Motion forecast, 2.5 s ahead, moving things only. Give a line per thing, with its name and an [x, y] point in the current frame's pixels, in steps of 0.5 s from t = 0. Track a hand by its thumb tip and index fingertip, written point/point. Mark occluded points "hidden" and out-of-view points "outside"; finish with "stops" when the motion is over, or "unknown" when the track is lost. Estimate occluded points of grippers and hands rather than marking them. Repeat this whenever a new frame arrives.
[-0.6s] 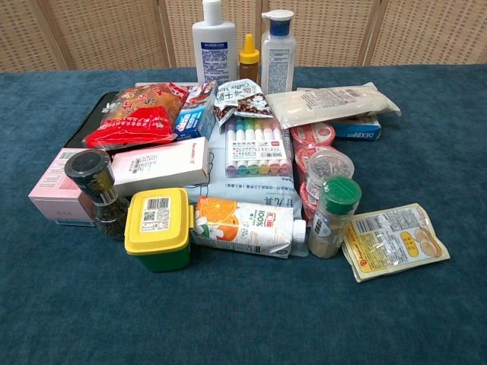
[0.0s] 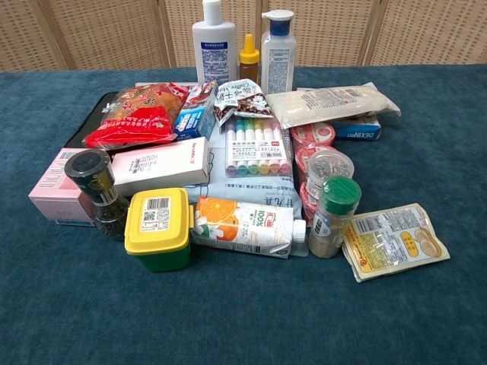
pink carton: [67, 185] [67, 185] [67, 185] [64, 179] [35, 147] hidden
robot hand: outside [0, 194]/[16, 122] [42, 217]/[83, 137] [63, 209]/[98, 146] [31, 178]/[59, 108] outside

